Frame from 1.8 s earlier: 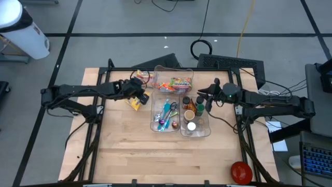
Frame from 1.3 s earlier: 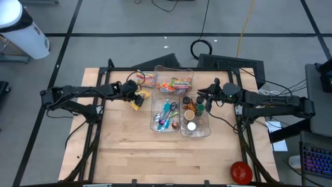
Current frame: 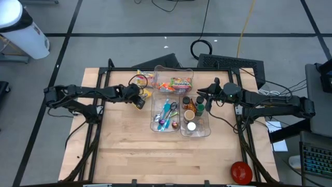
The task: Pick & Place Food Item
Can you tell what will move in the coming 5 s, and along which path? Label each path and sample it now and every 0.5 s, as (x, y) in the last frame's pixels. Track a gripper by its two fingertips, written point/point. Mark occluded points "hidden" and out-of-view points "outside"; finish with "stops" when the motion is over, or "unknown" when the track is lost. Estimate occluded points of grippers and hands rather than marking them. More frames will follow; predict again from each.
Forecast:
yellow snack packet: (140, 98) (141, 94) (144, 90) (152, 85) (160, 80) (164, 79) stops
robot's left gripper: (137, 99)/(139, 100) (141, 96)/(141, 96) (142, 88)/(142, 88) (154, 75)/(154, 75) (164, 71)/(164, 71) (165, 77)/(165, 77) (167, 76)/(169, 77) (158, 70)/(162, 74) (142, 73)/(148, 76) (142, 77)/(148, 79) (143, 78)/(147, 80)

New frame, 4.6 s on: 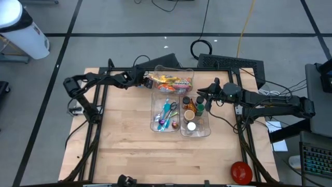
pink and blue candy bag: (145, 79) (144, 77) (143, 75) (150, 74) (164, 73) (172, 73) (173, 77) stops
robot's left gripper: (144, 77)/(149, 79) (143, 79)/(146, 80) (143, 77)/(143, 77) (147, 65)/(147, 65) (159, 65)/(159, 65) (175, 70)/(175, 70) (174, 78)/(175, 78) (173, 75)/(177, 78) (154, 70)/(157, 77) (138, 85)/(140, 92) (134, 91)/(136, 98)

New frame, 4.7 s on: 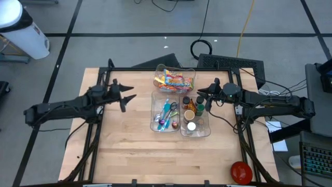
robot's left gripper: (134, 87)/(137, 94) (135, 97)/(136, 104) (131, 98)/(133, 105) stops
robot's right gripper: (197, 92)/(197, 91) (197, 92)/(197, 91) (201, 94)/(201, 93) (210, 102)/(211, 100) (208, 111)/(207, 109) (207, 117)/(206, 115) stops

